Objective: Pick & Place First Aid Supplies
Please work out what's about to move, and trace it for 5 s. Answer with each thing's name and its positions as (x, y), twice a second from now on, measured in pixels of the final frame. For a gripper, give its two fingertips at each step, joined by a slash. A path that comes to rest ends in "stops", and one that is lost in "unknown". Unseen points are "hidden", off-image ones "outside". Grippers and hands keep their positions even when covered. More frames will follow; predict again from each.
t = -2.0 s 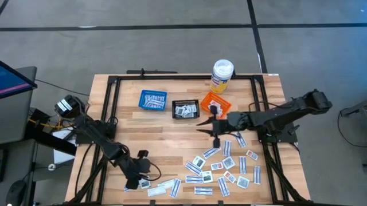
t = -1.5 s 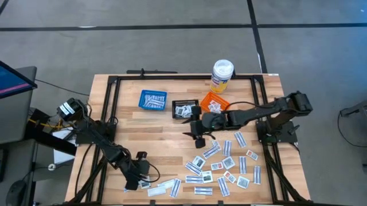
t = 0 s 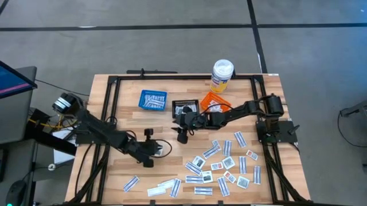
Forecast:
square white wipe packet: (158, 151) (157, 149) (155, 147) (154, 145) (154, 146) (154, 147) (156, 142) (162, 130) (163, 120) stops
robot's left gripper: (162, 147)/(162, 148) (155, 143)/(156, 147) (156, 144)/(156, 147) (159, 141)/(159, 141) (160, 142)/(160, 143) (159, 143)/(160, 147) (160, 142)/(160, 142) (164, 118)/(164, 119) stops
robot's right gripper: (171, 129)/(172, 124) (170, 128)/(171, 124) (170, 128)/(171, 123) (170, 128)/(171, 123) (169, 128)/(170, 123) (169, 128)/(170, 123) (169, 128)/(170, 123) (165, 125)/(166, 121) stops

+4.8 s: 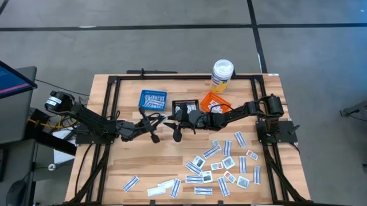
square white wipe packet: (163, 118) (163, 119) (163, 119) (163, 119) (164, 118) (164, 119) (164, 119) (165, 121) (168, 122) (170, 128) (171, 137)
robot's left gripper: (165, 116)/(165, 117) (166, 119)/(167, 120) (166, 119)/(167, 120) (166, 119)/(167, 120) (165, 117)/(166, 118) (166, 119)/(166, 119) (167, 120)/(167, 121) (166, 119)/(167, 120) (166, 118)/(167, 121) (168, 126)/(169, 131) (169, 135)/(169, 140)
robot's right gripper: (163, 124)/(165, 119) (163, 123)/(165, 118) (164, 123)/(165, 119) (163, 123)/(165, 120) (163, 123)/(165, 120) (164, 120)/(166, 117) (165, 120)/(166, 118) (165, 120)/(165, 119) (166, 122)/(166, 122) (174, 134)/(174, 134) (174, 140)/(174, 140)

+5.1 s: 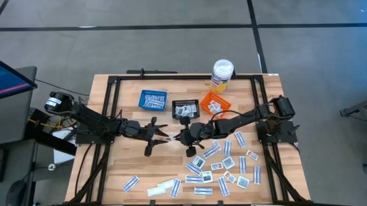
square white wipe packet: (171, 138) (172, 135) (171, 131) (171, 127) stops
robot's left gripper: (169, 136)/(168, 141) (170, 133)/(170, 137) (170, 130)/(170, 133) (170, 127)/(170, 128) (170, 123)/(170, 125) (170, 124)/(170, 127) (171, 128)/(171, 134) (172, 126)/(172, 132) (175, 126)/(174, 129) stops
robot's right gripper: (173, 139)/(173, 139) (172, 136)/(172, 136) (171, 130)/(171, 129) stops

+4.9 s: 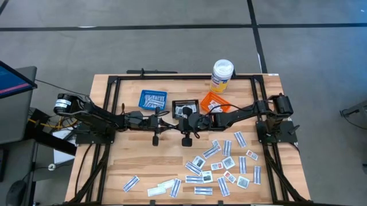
square white wipe packet: (173, 128) (173, 128) (173, 127) (173, 125) (176, 120) (179, 114) stops
robot's left gripper: (175, 127)/(175, 127) (175, 127)/(175, 127) (175, 127)/(175, 127) (175, 126)/(175, 127) (175, 122)/(175, 125) (175, 121)/(175, 124) (175, 119)/(175, 122) (175, 119)/(175, 122) (173, 138)/(173, 141) (154, 163)/(154, 166) (134, 178)/(133, 181)
robot's right gripper: (173, 128)/(173, 128) (173, 128)/(173, 128) (172, 129)/(172, 127) (172, 126)/(172, 126) (173, 126)/(173, 126) (181, 114)/(181, 114) (188, 111)/(188, 111) stops

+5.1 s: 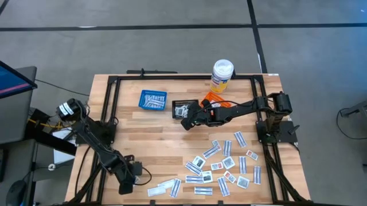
blue-striped bandage packet: (131, 184) (151, 155) (153, 152) (154, 151) (155, 148) hidden hidden (149, 101) stops
robot's left gripper: (134, 178)/(134, 180) (154, 145)/(155, 147) (156, 143)/(156, 147) (158, 143)/(157, 148) (158, 145)/(158, 146) (161, 115)/(161, 115) (152, 94)/(152, 94) (152, 90)/(155, 93) (165, 112)/(166, 117) (167, 141)/(167, 146) (168, 143)/(167, 147)
robot's right gripper: (187, 111)/(189, 110) (187, 111)/(189, 110) (187, 111)/(189, 110) (187, 111)/(189, 110) (187, 111)/(189, 110) (187, 111)/(188, 110) (187, 111)/(188, 110) (185, 117)/(186, 116) (187, 126)/(188, 124) (188, 151)/(188, 148) (189, 158)/(187, 155)

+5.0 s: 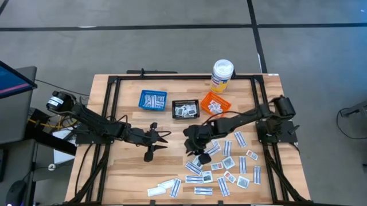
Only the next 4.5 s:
white bandage packet: (167, 184) (167, 184) (167, 184) (167, 184) (167, 184) (167, 184) (166, 184) (165, 169) (163, 155) (163, 151)
white bandage packet: (157, 191) (157, 191) (157, 191) (157, 191) (157, 191) (157, 191) (157, 191) (158, 187) (160, 183) (161, 182)
robot's left gripper: (168, 143)/(167, 147) (168, 143)/(167, 148) (164, 168)/(162, 173) (164, 179)/(161, 184) (166, 173)/(165, 175) (170, 179)/(168, 183) (169, 179)/(167, 182) (169, 152)/(168, 155) (166, 144)/(166, 148) (164, 143)/(164, 147)

